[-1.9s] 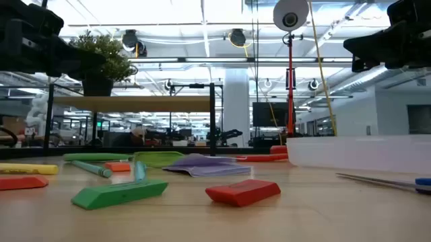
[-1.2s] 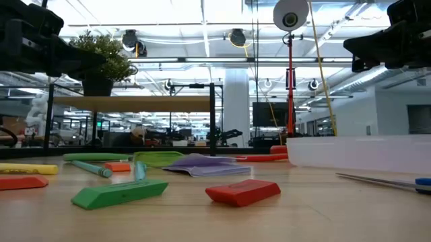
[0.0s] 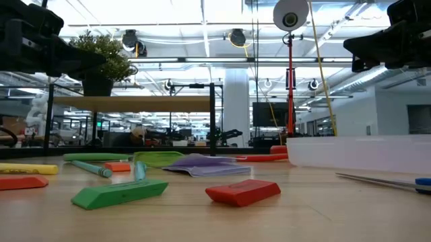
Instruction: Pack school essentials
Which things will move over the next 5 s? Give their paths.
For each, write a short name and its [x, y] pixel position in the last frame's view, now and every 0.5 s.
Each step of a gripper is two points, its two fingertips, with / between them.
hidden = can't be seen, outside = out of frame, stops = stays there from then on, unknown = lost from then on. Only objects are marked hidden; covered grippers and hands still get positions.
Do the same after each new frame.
robot's left gripper: [104, 61]/[102, 60] [104, 61]/[102, 60] [104, 61]/[102, 60] [104, 61]/[102, 60] [104, 61]/[102, 60] [104, 59]/[102, 59] [104, 59]/[102, 58] [104, 59]/[102, 58] [103, 55]/[101, 53] outside outside
robot's right gripper: [347, 55]/[347, 55] [347, 55]/[347, 55] [347, 55]/[347, 55] [347, 53]/[347, 53] [346, 40]/[346, 40] outside outside outside [309, 7]/[309, 7] [307, 16]/[307, 16] [305, 18]/[305, 18]

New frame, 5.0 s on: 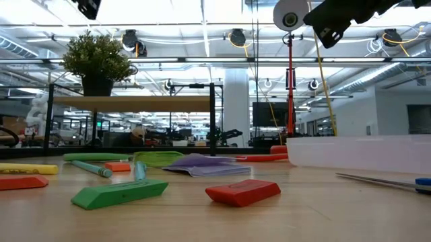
robot's left gripper: outside [124, 15]/[122, 12] [127, 7]/[125, 5] stops
robot's right gripper: [305, 18]/[305, 18] [291, 48]/[291, 48] [270, 72]/[270, 72] [263, 56]/[263, 56] [259, 82]/[259, 82] [259, 127]/[257, 127] [261, 141]/[257, 139] [266, 152]/[261, 150] [272, 160]/[267, 157] [271, 163]/[267, 161] [270, 162]/[267, 161]

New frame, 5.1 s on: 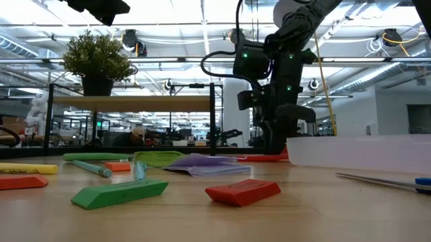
red-handled scissors: [261, 158] [258, 120] [295, 95] [369, 91] [389, 104] [396, 142] [395, 159] stops
robot's left gripper: [129, 9]/[127, 7] [129, 9]/[127, 7] [129, 9]/[127, 7] [129, 8]/[127, 6] [129, 8]/[127, 6] [129, 8]/[127, 6] [129, 8]/[127, 6] [129, 8]/[127, 6] [123, 28]/[121, 26] [110, 63]/[110, 61] [83, 110]/[82, 109]
robot's right gripper: [268, 159]/[266, 158] [263, 125]/[261, 125] [307, 90]/[306, 93] [395, 90]/[391, 94] outside outside outside outside [354, 68]/[350, 75] [321, 47]/[315, 52] [324, 49]/[317, 54]

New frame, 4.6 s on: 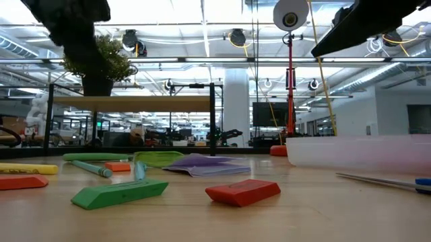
green-handled scissors: [102, 157] [102, 157] [102, 157] [102, 157] [102, 157] [102, 157] [101, 157] [107, 150] [134, 113] [183, 61] [238, 64]
robot's left gripper: [108, 73]/[108, 72] [76, 117]/[75, 116] [78, 136]/[77, 135] [84, 141]/[89, 142] [94, 145]/[101, 146] [86, 156]/[91, 158] [83, 165]/[85, 168] [89, 161]/[89, 162] [120, 125]/[119, 125] [171, 63]/[170, 62] [230, 73]/[229, 74]
robot's right gripper: [320, 48]/[314, 53] [325, 49]/[318, 55] [326, 30]/[316, 41] [326, 27]/[316, 39] [326, 28]/[316, 39] [326, 28]/[316, 39] [326, 28]/[316, 39] [323, 29]/[314, 40] [318, 30]/[310, 41] outside outside

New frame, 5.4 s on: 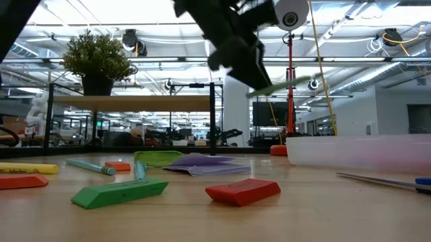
green-handled scissors: [284, 85] [311, 97] [338, 110] [352, 125] [345, 145] [340, 160] stops
robot's left gripper: [272, 91]/[270, 94] [312, 96]/[310, 99] [330, 108]/[329, 110] [331, 131]/[329, 134] [328, 131]/[326, 137] [324, 111]/[323, 115] [270, 104]/[268, 103] [228, 93]/[228, 93] [207, 48]/[206, 48] [209, 34]/[208, 33] [202, 24]/[202, 22]

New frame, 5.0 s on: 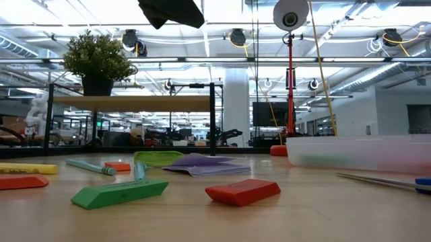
blue-handled scissors: [412, 185] [408, 185] [401, 186] [395, 186] [405, 155] [398, 54] [387, 39] [388, 60] [391, 79] [393, 104] [395, 130]
robot's left gripper: [202, 24]/[202, 22] [209, 5]/[208, 2] [214, 5]/[214, 2] [225, 16]/[225, 14] [223, 16]/[223, 14] outside outside [204, 16]/[203, 15] [203, 32]/[202, 31] stops

